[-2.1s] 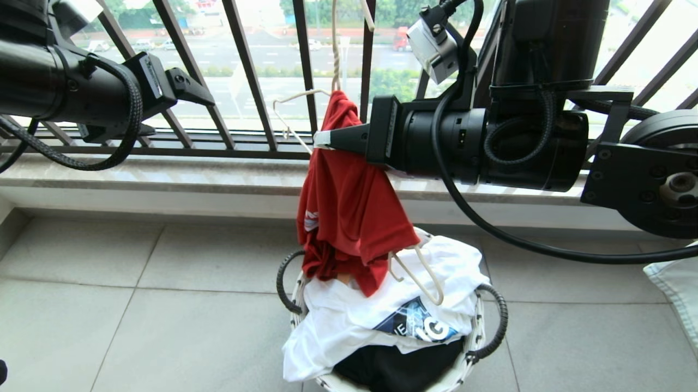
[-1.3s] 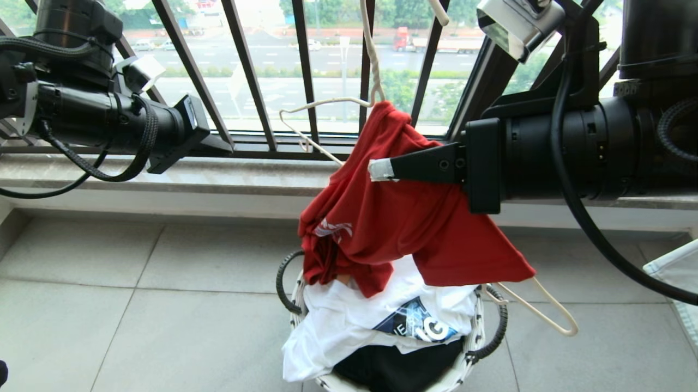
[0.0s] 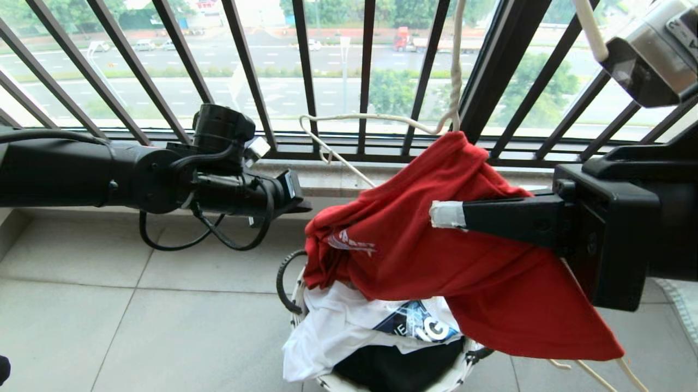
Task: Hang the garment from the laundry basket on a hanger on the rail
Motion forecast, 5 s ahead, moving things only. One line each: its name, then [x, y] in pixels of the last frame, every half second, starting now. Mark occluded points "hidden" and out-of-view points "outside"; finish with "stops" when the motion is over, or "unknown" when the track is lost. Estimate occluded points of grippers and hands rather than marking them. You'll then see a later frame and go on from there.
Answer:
red T-shirt: [449, 250] [442, 212] [425, 209] [424, 210] [424, 211] [423, 211] [412, 208] [398, 209] [395, 217] stops
cream wire hanger: [471, 207] [457, 172] [436, 170] [435, 172] [433, 173] [432, 174] [429, 168] [423, 162] stops
robot's left gripper: [302, 204] [292, 209] [296, 210] [308, 205] [326, 203] [334, 206] [318, 189] [310, 227] [333, 289] [354, 286] [343, 274]
robot's right gripper: [466, 217] [453, 158] [428, 158] [426, 159] [425, 161] [423, 162] [420, 157] [410, 152] stops

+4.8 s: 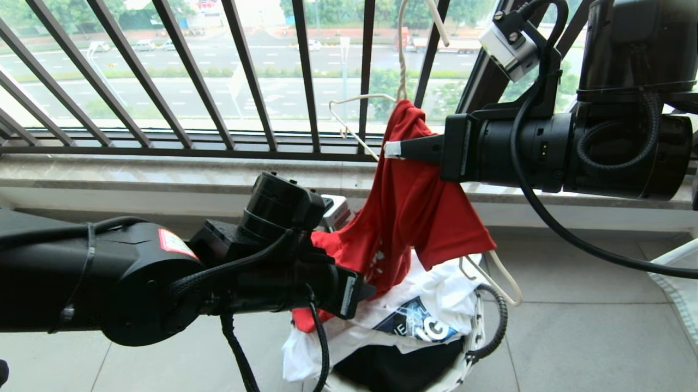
red T-shirt: [390, 221] [392, 219] [395, 216] [400, 212] [401, 211] [400, 212] [399, 213] [399, 213] [397, 213] stops
cream wire hanger: [416, 164] [421, 162] [427, 157] [433, 154] [434, 154] [432, 155] stops
robot's left gripper: [351, 280] [328, 247] [311, 219] [314, 221] [314, 214] [318, 207] [335, 213] [334, 241] [304, 224] [299, 215] [293, 206]
robot's right gripper: [407, 152] [410, 153] [420, 145] stops

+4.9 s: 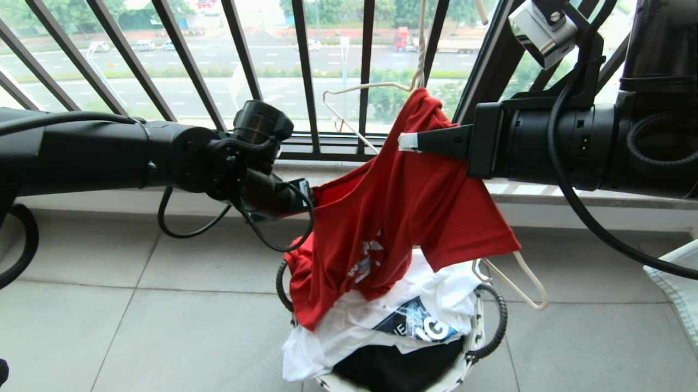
red T-shirt: [394, 211] [392, 211] [394, 206] [390, 206] [386, 207] [381, 210] [373, 215] [367, 213] [361, 205] [352, 197] [343, 190]
cream wire hanger: [428, 157] [423, 158] [425, 161] [422, 168] [419, 174] [414, 185] [404, 196] [394, 196] [391, 189] [379, 178] [367, 167]
robot's left gripper: [293, 208] [289, 201] [275, 189] [255, 173] [247, 164] [238, 141] [237, 123] [245, 105] [250, 94] [277, 85] [313, 87]
robot's right gripper: [423, 144] [423, 144] [432, 144] [430, 156] [424, 165] [426, 176] [415, 197] [403, 196] [402, 189] [386, 175] [365, 165]

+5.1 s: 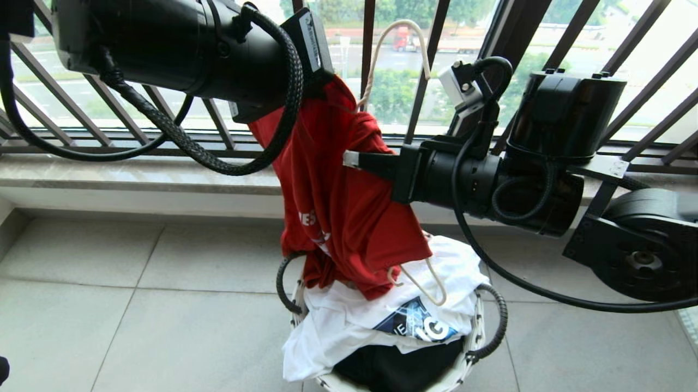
red T-shirt: [341, 189] [342, 187] [347, 185] [351, 183] [351, 188] [349, 188] [348, 191] [338, 191] [328, 198] [327, 209] [338, 179]
cream wire hanger: [365, 166] [361, 164] [364, 163] [367, 161] [359, 166] [358, 167] [356, 172] [346, 175] [336, 183] [333, 193] [348, 150]
robot's left gripper: [317, 88] [340, 86] [342, 90] [343, 89] [319, 93] [260, 78] [189, 93] [148, 123] [147, 145] [186, 133] [202, 113]
robot's right gripper: [363, 163] [357, 166] [361, 164] [359, 165] [353, 172] [354, 173] [357, 190] [361, 190] [365, 214] [359, 222] [373, 167]

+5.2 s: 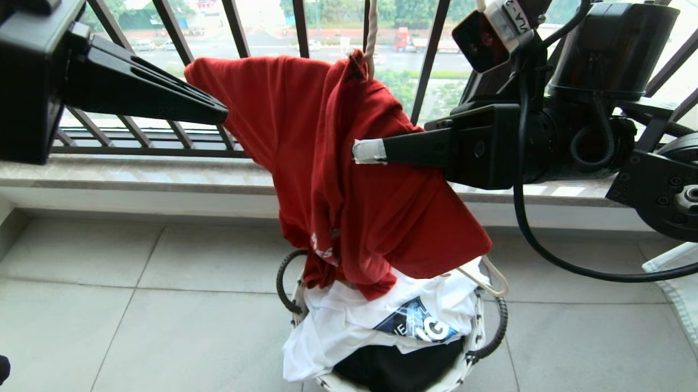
red T-shirt: [342, 167] [346, 174] [347, 195] [345, 199] [341, 202] [340, 202] [341, 201] stops
cream wire hanger: [353, 133] [354, 143] [351, 174] [348, 180] [346, 183] [344, 185] [344, 186] [347, 183] [352, 179] [355, 177] [356, 173]
robot's left gripper: [189, 104] [221, 92] [257, 96] [274, 101] [288, 107] [290, 128] stops
robot's right gripper: [382, 153] [385, 161] [376, 186] [373, 188] [371, 191] [368, 192] [368, 187] [370, 181] [369, 175] [368, 172] [372, 153]

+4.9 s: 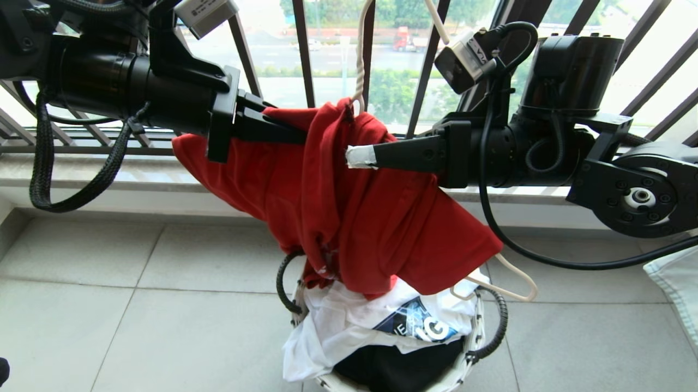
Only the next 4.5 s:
red T-shirt: [341, 196] [337, 193] [341, 187] [333, 186] [332, 194] [327, 194] [329, 198] [330, 201] [330, 206] [329, 208]
cream wire hanger: [357, 174] [356, 171] [362, 164] [343, 162] [336, 192] [340, 200] [344, 199] [342, 204] stops
robot's left gripper: [289, 126] [293, 125] [303, 120] [304, 110] [301, 113] [301, 114] [302, 122] [301, 126] [301, 135] [301, 135]
robot's right gripper: [370, 159] [378, 147] [386, 138] [391, 131] [391, 129] [391, 129] [397, 122] [403, 156] [422, 156] [417, 210]

